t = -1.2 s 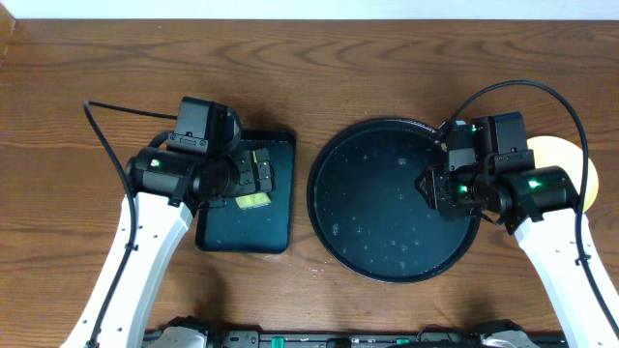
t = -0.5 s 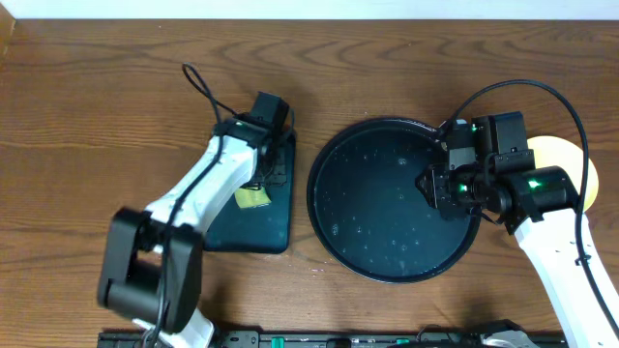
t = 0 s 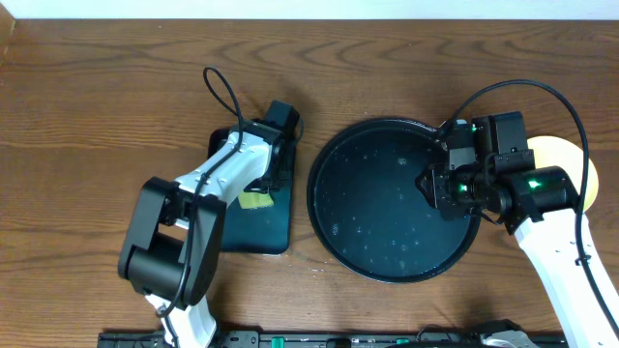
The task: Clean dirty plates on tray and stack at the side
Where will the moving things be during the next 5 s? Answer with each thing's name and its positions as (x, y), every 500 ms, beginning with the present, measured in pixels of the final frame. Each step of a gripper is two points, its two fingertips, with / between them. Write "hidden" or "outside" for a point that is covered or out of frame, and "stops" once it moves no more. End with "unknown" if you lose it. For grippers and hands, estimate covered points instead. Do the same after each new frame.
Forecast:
robot's left gripper: (266, 183)/(268, 183) (289, 173)/(290, 173) (209, 193)/(239, 189) (147, 212)/(199, 203) (144, 213)/(196, 204) (144, 213)/(196, 204) (144, 213)/(196, 204) (143, 213)/(196, 204) (140, 215)/(193, 204) (124, 208)/(173, 192) (145, 198)/(188, 186)
robot's right gripper: (418, 182)/(434, 179) (419, 182)/(434, 180) (418, 175)/(447, 169) (430, 173)/(485, 157) (445, 173)/(505, 154) (446, 201)/(503, 188) (437, 202)/(491, 188) (434, 206)/(486, 193) stops

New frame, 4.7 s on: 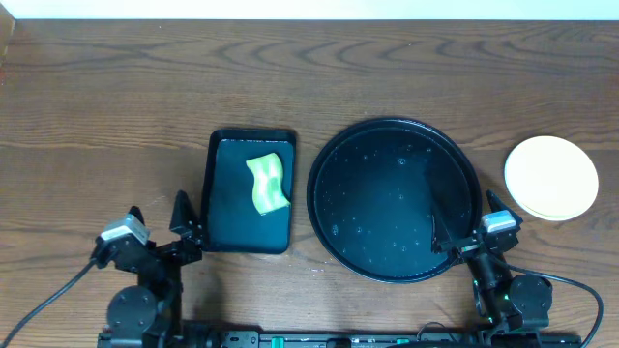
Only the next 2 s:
robot's left gripper: (135, 207)/(180, 193) (156, 200)/(197, 188) (158, 201)/(198, 190) stops

